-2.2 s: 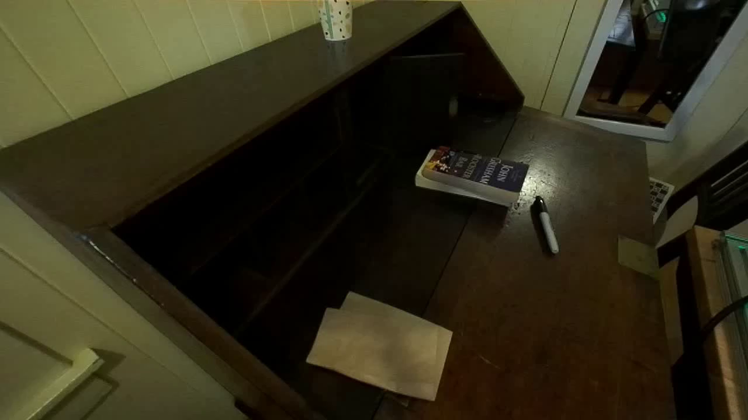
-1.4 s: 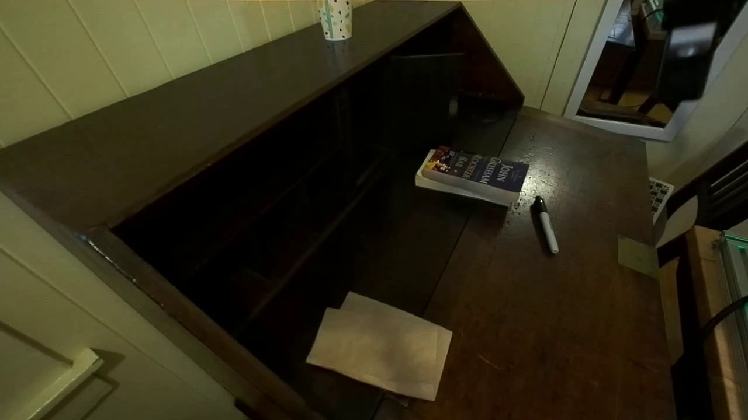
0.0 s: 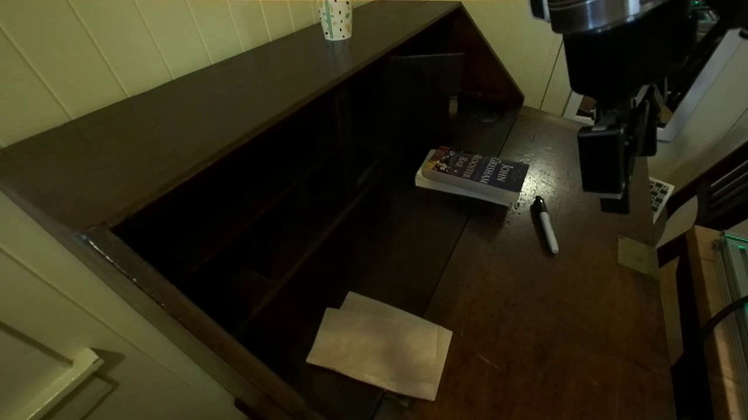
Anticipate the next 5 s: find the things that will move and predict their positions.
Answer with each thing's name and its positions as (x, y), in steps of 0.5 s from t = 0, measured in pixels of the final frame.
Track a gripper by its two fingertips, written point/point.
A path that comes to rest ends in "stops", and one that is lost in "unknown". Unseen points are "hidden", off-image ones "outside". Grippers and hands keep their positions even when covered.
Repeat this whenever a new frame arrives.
gripper: (641, 154)/(613, 206) (606, 149)/(576, 198) (572, 157)/(542, 200) (568, 157)/(536, 193) (568, 155)/(536, 191) (547, 140)/(519, 176) (538, 153)/(517, 188) (539, 159)/(524, 198) (535, 161)/(519, 203) (528, 169)/(509, 209) (514, 165)/(496, 205)

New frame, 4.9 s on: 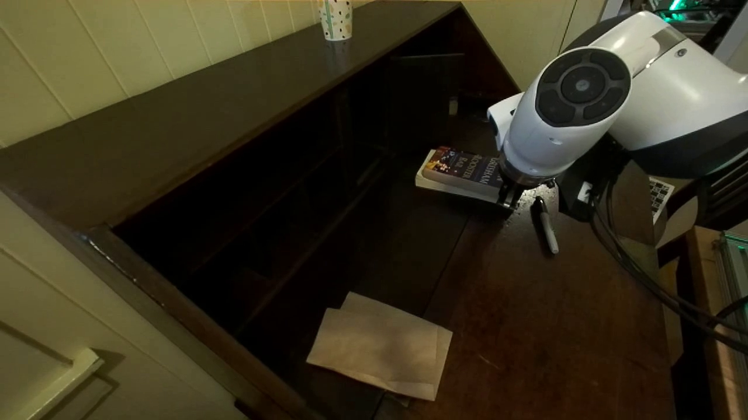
dark blue John Grisham paperback: (475, 173) (475, 172) (472, 168) (470, 164) (470, 162) (469, 153) (470, 151) (473, 158) (476, 165) (477, 171) (477, 171)
gripper: (518, 166)/(501, 206) (506, 170)/(491, 207) (499, 174)/(491, 196) (496, 174)/(489, 190) (495, 171)/(489, 185) (494, 154)/(486, 168) (494, 131)/(484, 145) (493, 134)/(483, 148) (483, 169)/(476, 183) (483, 181)/(472, 206) (483, 182)/(471, 211)

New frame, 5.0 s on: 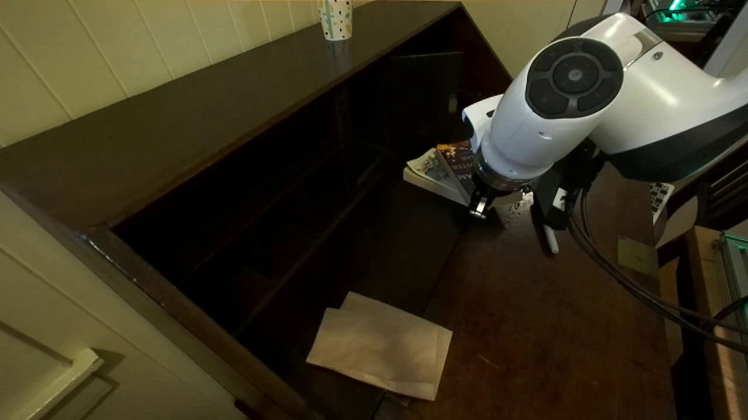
gripper: (483, 182)/(471, 211) (481, 176)/(465, 215) (476, 181)/(461, 219) (464, 182)/(456, 200) (461, 182)/(455, 197) (457, 175)/(451, 191) (459, 139)/(451, 155) (462, 127)/(453, 146) (487, 119)/(466, 158) (490, 131)/(472, 174) (469, 137)/(454, 180)

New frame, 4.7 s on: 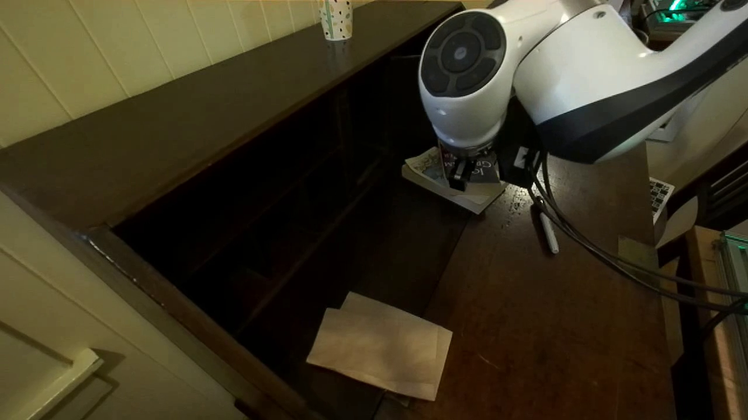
gripper: (481, 132)/(464, 175) (462, 144)/(449, 187) (452, 152)/(441, 195) (446, 155)/(438, 197) (443, 160)/(438, 197) (447, 154)/(441, 193) (450, 156)/(447, 187) (455, 165)/(453, 186) (457, 158)/(452, 199) (462, 160)/(453, 204) (468, 123)/(451, 168)

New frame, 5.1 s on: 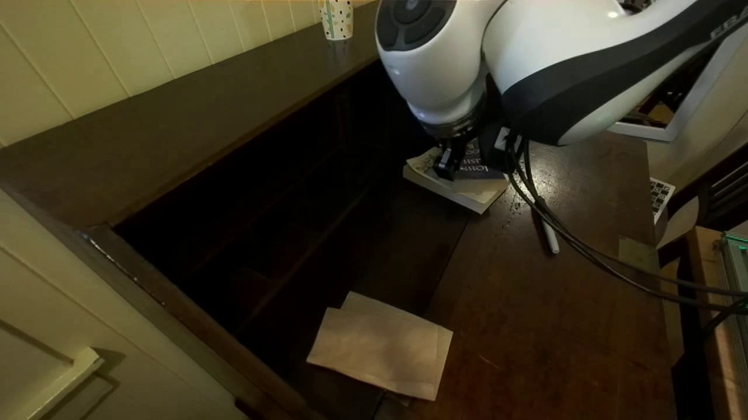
dark blue John Grisham paperback: (472, 162) (472, 162) (472, 162) (472, 162) (467, 164) (460, 171) (454, 180) (451, 187) (457, 182) (467, 175) (479, 170)
white illustrated paperback: (456, 178) (456, 178) (456, 178) (456, 178) (453, 180) (448, 185) (443, 194) (440, 201) (444, 197) (456, 193) (477, 190)
gripper: (473, 126)/(456, 166) (486, 133)/(473, 153) (492, 151)/(492, 152) (481, 159)/(481, 159) (471, 170)/(471, 170) (457, 180)/(457, 180) (449, 193)/(449, 194) (448, 199)/(448, 200) (459, 194)/(459, 194) (475, 185)/(475, 185) (514, 173)/(514, 174)

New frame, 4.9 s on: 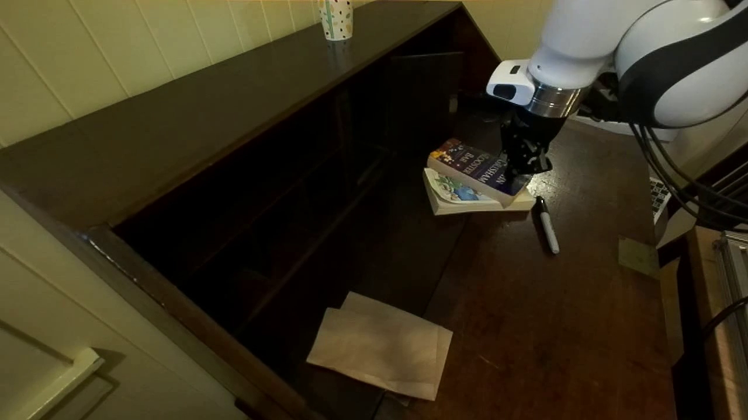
dark blue John Grisham paperback: (479, 170) (479, 171) (479, 171) (479, 171) (478, 172) (475, 174) (467, 179) stops
gripper: (509, 175)/(510, 176) (521, 150)/(521, 151) (518, 133)/(518, 133) (508, 134)/(508, 134) (489, 158)/(489, 158) (484, 161)/(484, 161) (471, 168)/(471, 168) (475, 170)/(475, 170) (476, 162)/(472, 170) (485, 157)/(478, 183) (507, 152)/(500, 190)

